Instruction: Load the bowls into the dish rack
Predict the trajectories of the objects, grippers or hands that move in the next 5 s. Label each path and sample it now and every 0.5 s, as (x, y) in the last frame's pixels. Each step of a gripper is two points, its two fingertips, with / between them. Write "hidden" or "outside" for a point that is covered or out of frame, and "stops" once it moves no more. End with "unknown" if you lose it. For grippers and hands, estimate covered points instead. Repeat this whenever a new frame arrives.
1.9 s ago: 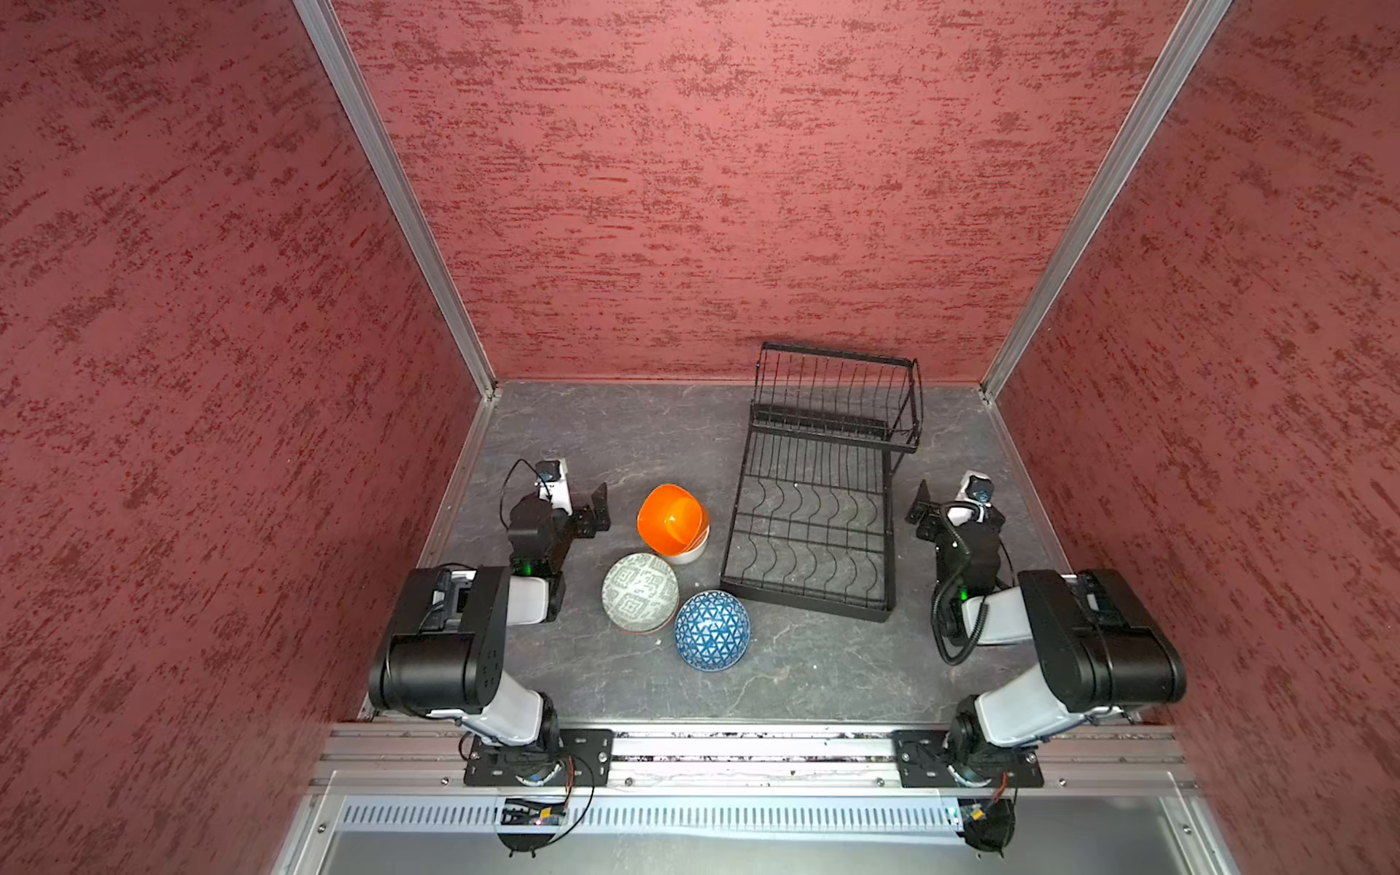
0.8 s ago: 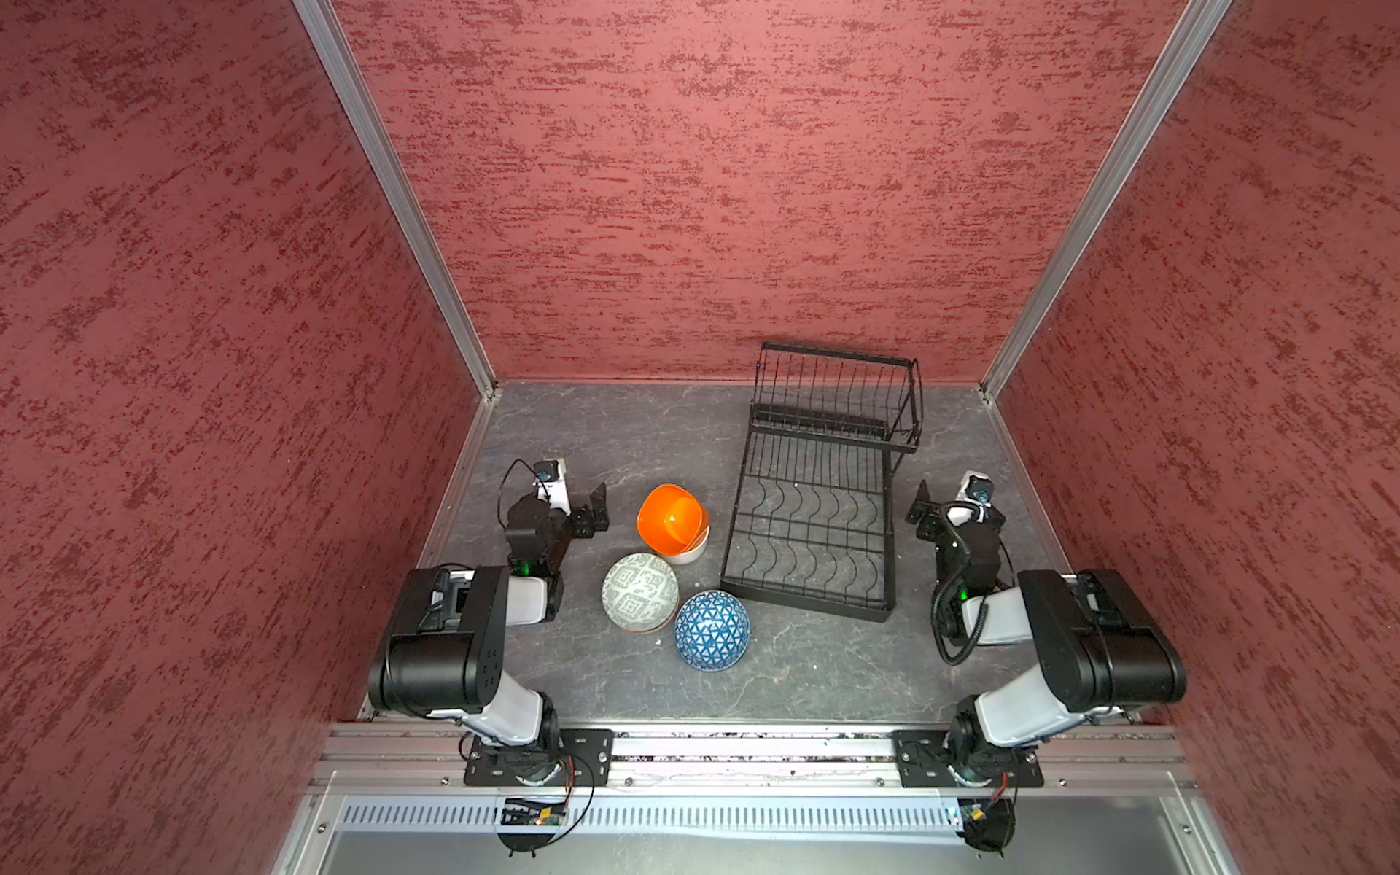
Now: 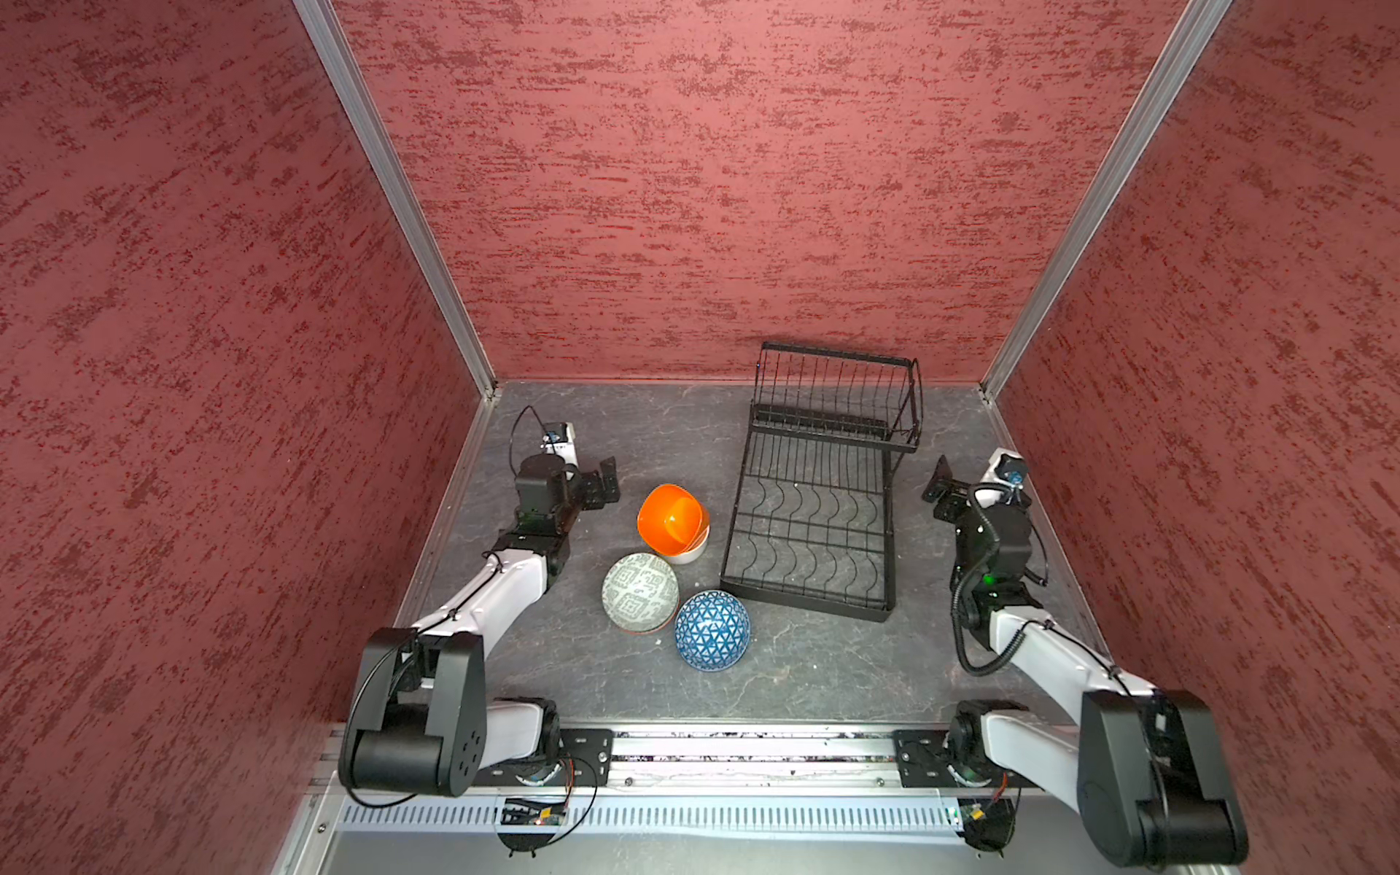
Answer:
orange bowl: (672, 518) (672, 518) (672, 518) (672, 518) (672, 518) (672, 518) (672, 518) (672, 518) (670, 512) (678, 504) (715, 497)
robot's left gripper: (562, 464)/(613, 461) (626, 467)/(680, 471) (651, 504)/(704, 506) (658, 517)/(711, 520) (670, 524)/(708, 526) (684, 517)/(713, 522) (697, 522)/(712, 527) (700, 525)/(705, 527) (701, 522)/(703, 522) (702, 494)/(703, 494) (737, 486)/(739, 486)
robot's right gripper: (944, 458)/(1001, 475) (936, 474)/(986, 499) (913, 508)/(964, 533) (865, 514)/(916, 530) (831, 513)/(883, 524) (813, 514)/(864, 522) (806, 511)/(856, 519) (804, 509)/(854, 517) (803, 510)/(853, 518) (804, 515)/(852, 516) (784, 523)/(822, 510)

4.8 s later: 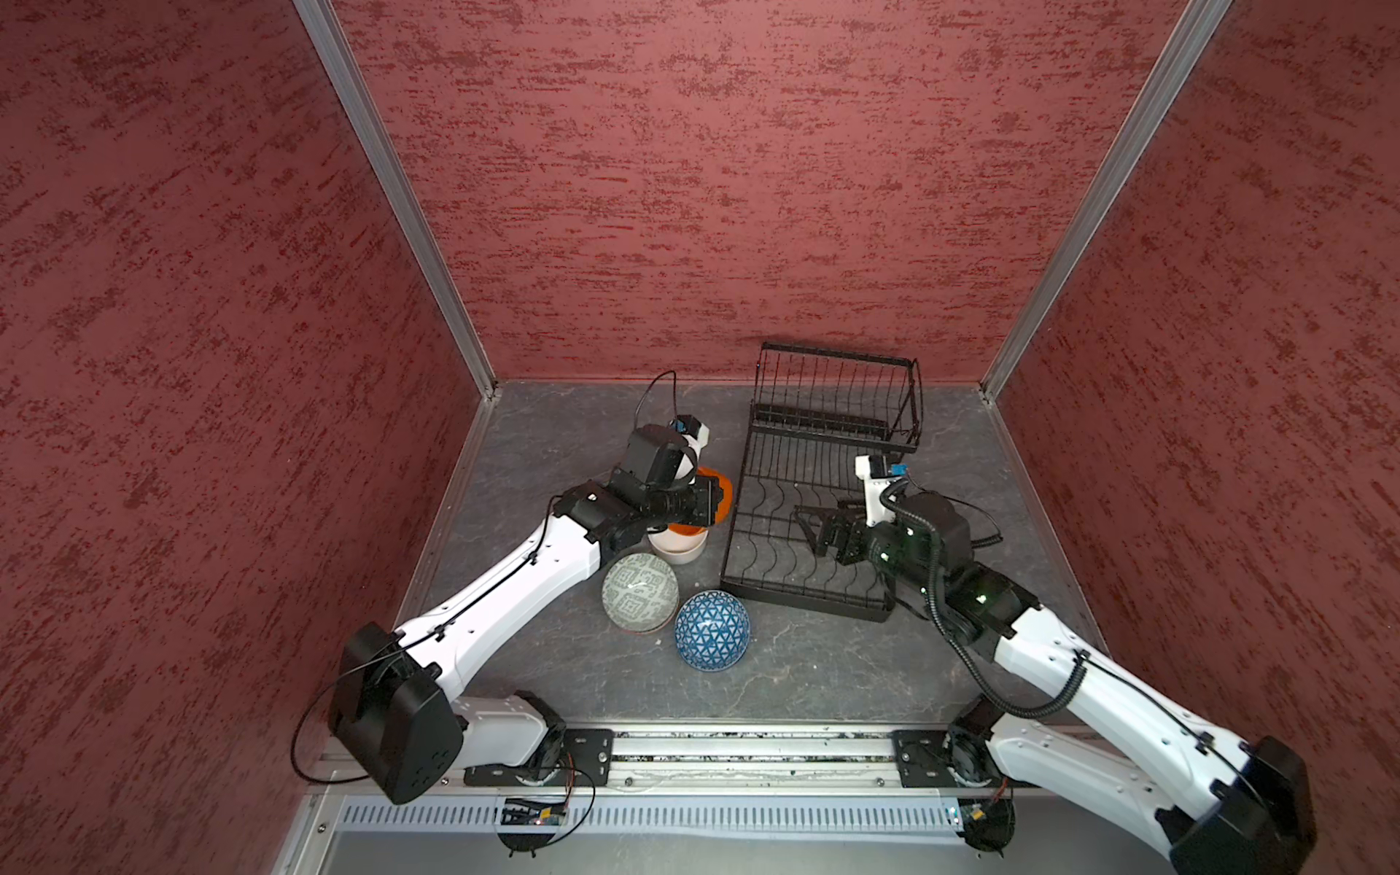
orange bowl: (698, 499) (740, 493) (759, 494) (767, 494) (773, 494) (774, 496) (775, 497) (777, 497) (779, 497) (784, 494) (801, 497)
robot's left gripper: (720, 493)/(721, 493) (760, 481)/(761, 481) (777, 483)/(779, 483) (788, 485)/(789, 485) (793, 486)/(794, 486) (794, 488)/(795, 488) (796, 489)/(797, 489) (797, 488)/(798, 488) (798, 490)/(805, 489) (798, 490)/(814, 490) (781, 486)/(818, 486)
robot's right gripper: (793, 512)/(836, 503) (779, 529)/(814, 514) (771, 527)/(806, 514) (767, 523)/(803, 513) (767, 518)/(802, 510) (767, 518)/(801, 511) (766, 514)/(802, 507) (769, 512)/(801, 506) (770, 511)/(802, 505) (774, 508)/(807, 503) (789, 516)/(828, 510)

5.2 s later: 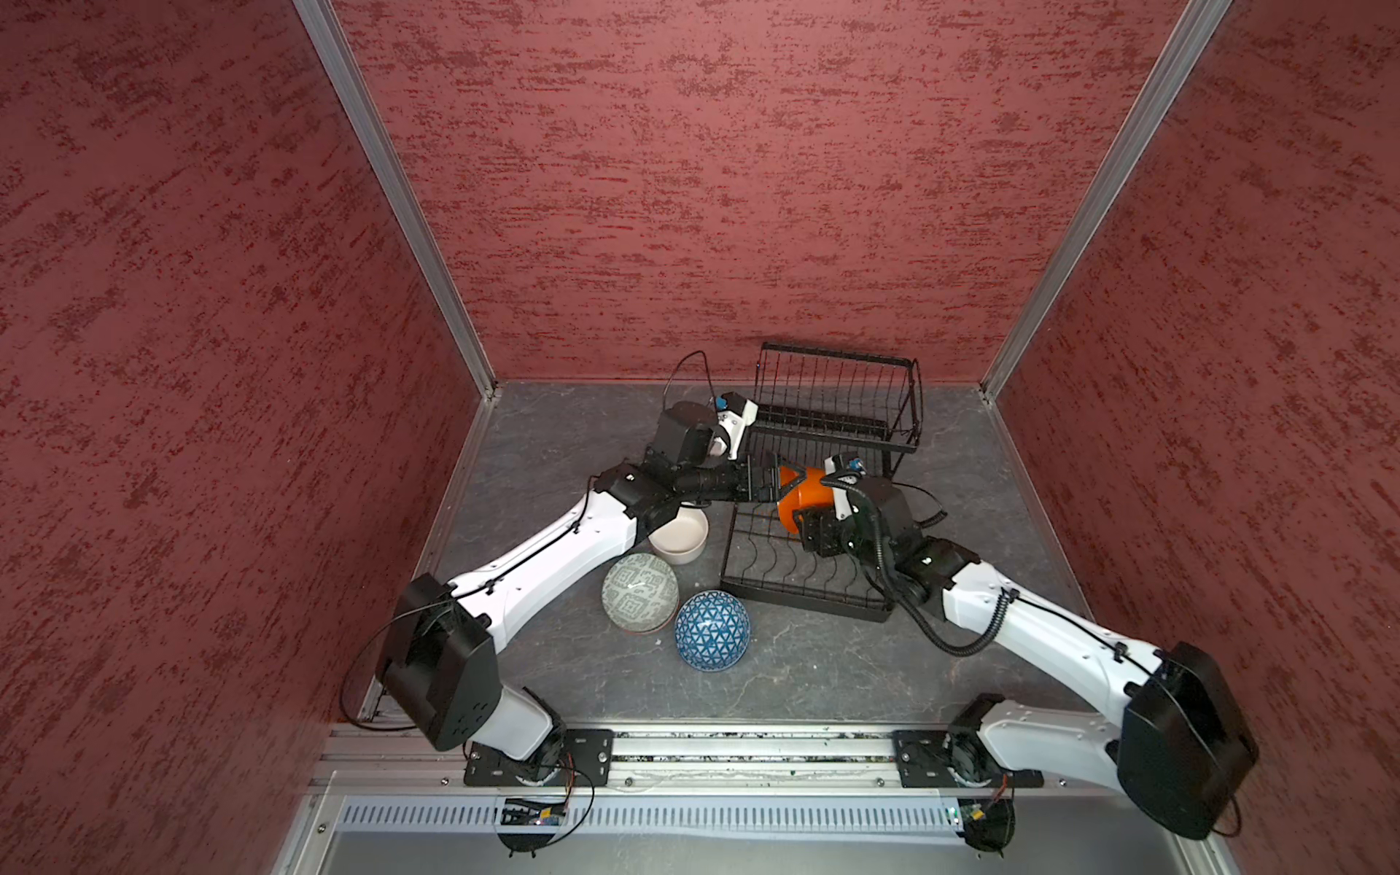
orange bowl: (809, 501) (822, 490) (833, 478) (842, 466) (835, 455) (829, 446) stops
robot's left gripper: (762, 474)/(804, 474) (696, 472)/(738, 467) (678, 475)/(721, 468) (671, 473)/(714, 465) (663, 473)/(705, 463) (658, 479)/(699, 468) (657, 480)/(698, 469) (656, 479)/(696, 468) (655, 483)/(696, 472) (650, 486)/(693, 474) (634, 502)/(680, 486)
robot's right gripper: (794, 514)/(834, 506) (802, 500)/(843, 486) (818, 495)/(858, 478) (825, 488)/(862, 470) (825, 487)/(854, 464) (832, 476)/(860, 451) (828, 479)/(859, 453) (810, 476)/(850, 456) (801, 464)/(845, 452) (791, 474)/(835, 460) (772, 502)/(814, 484)

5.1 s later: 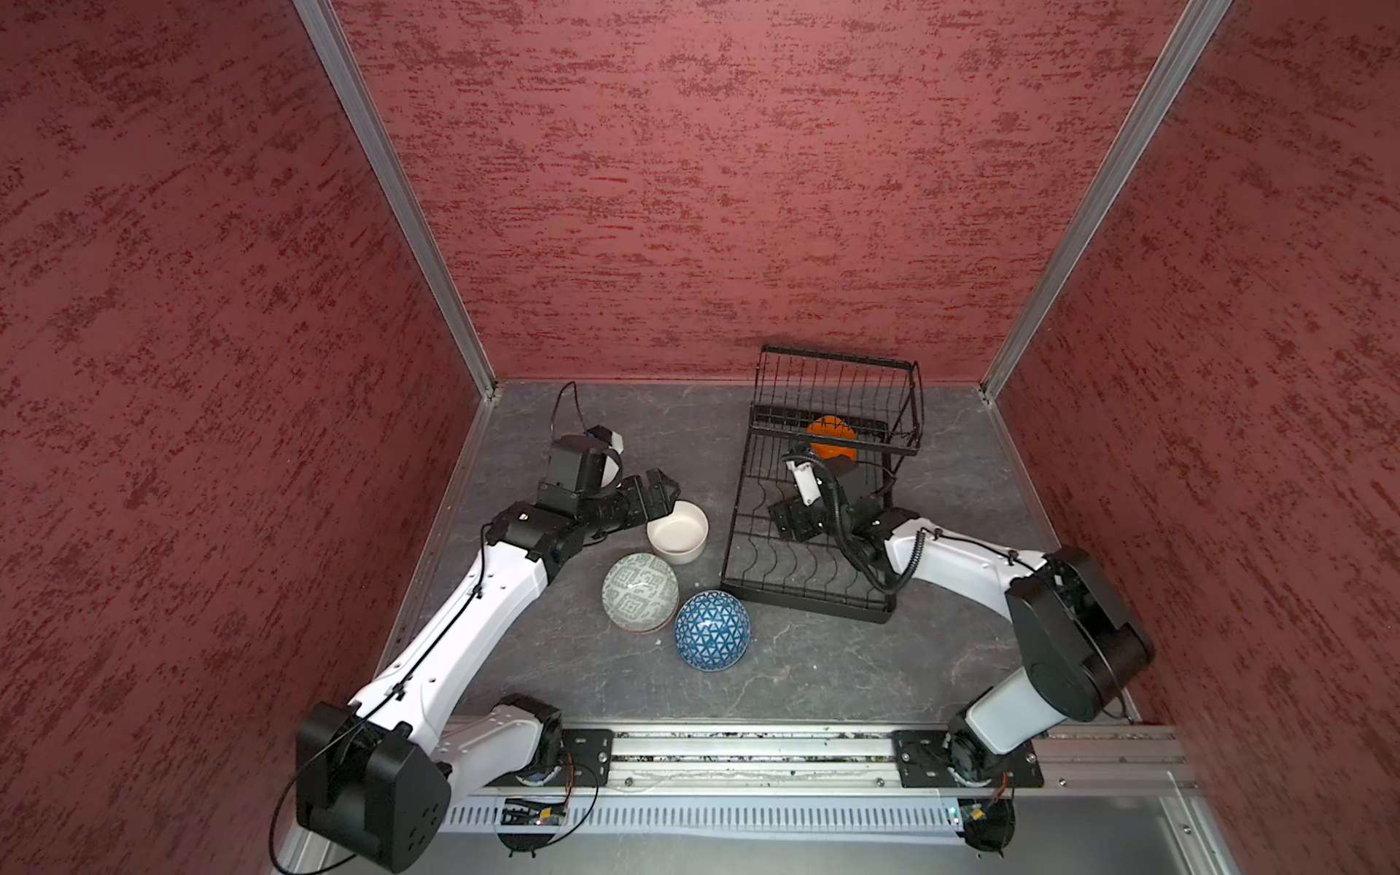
white bowl: (678, 532) (678, 532) (678, 532) (678, 532) (678, 532) (678, 532) (678, 524) (676, 514) (683, 492) (700, 499) (724, 510)
robot's left gripper: (631, 505)/(677, 489) (624, 515)/(672, 498) (621, 519)/(666, 503) (630, 511)/(667, 504) (636, 519)/(664, 518) (644, 526)/(661, 526) (648, 524)/(654, 524) (649, 517)/(652, 517) (651, 492)/(654, 492) (673, 505)/(676, 505) (696, 511)/(698, 511)
robot's right gripper: (769, 509)/(810, 491) (756, 510)/(792, 489) (762, 507)/(796, 488) (762, 513)/(797, 496) (765, 511)/(802, 496) (768, 516)/(806, 502) (768, 515)/(807, 501) (767, 518)/(805, 504) (765, 517)/(803, 506) (757, 526)/(793, 519) (758, 524)/(791, 518)

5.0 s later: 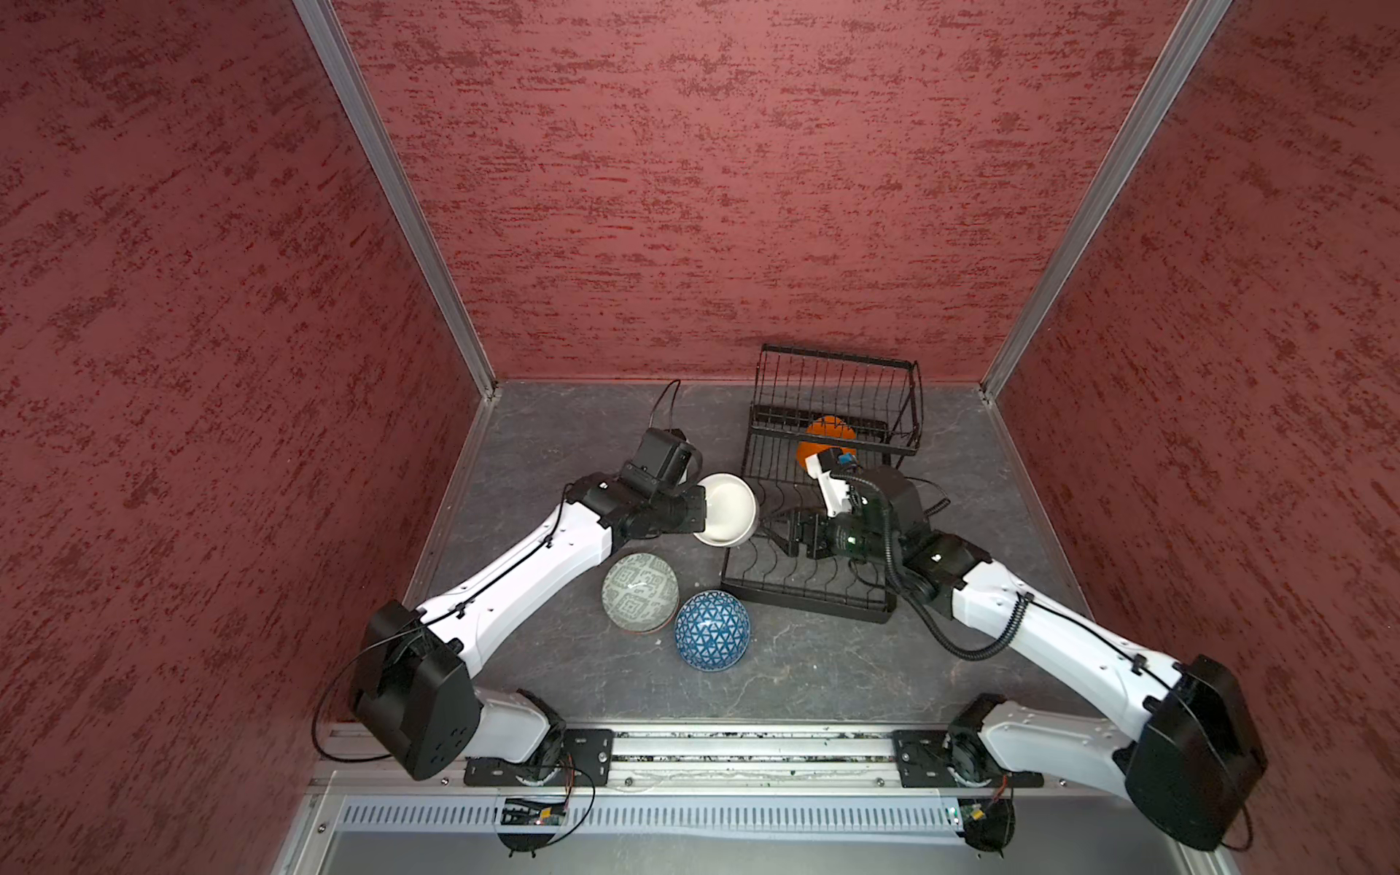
white bowl: (724, 510) (739, 514) (750, 507) (753, 511) (754, 514) (765, 516) (780, 506) (792, 491) (790, 477) (781, 468) (783, 462)
robot's left gripper: (696, 511)/(698, 511) (713, 518)/(716, 517) (727, 509)/(729, 509) (730, 512)/(732, 511) (729, 510)/(743, 509) (724, 511)/(745, 509) (703, 496)/(725, 492) (676, 502)/(700, 497) (667, 503)/(691, 497) stops
robot's right gripper: (758, 524)/(791, 518) (758, 520)/(787, 518) (757, 513)/(778, 513) (758, 512)/(774, 513) (759, 515)/(774, 516) (768, 517)/(787, 518) (778, 514)/(803, 508) (787, 501)/(812, 489) (783, 491)/(806, 476) (776, 484)/(798, 468) (780, 470)/(800, 455)

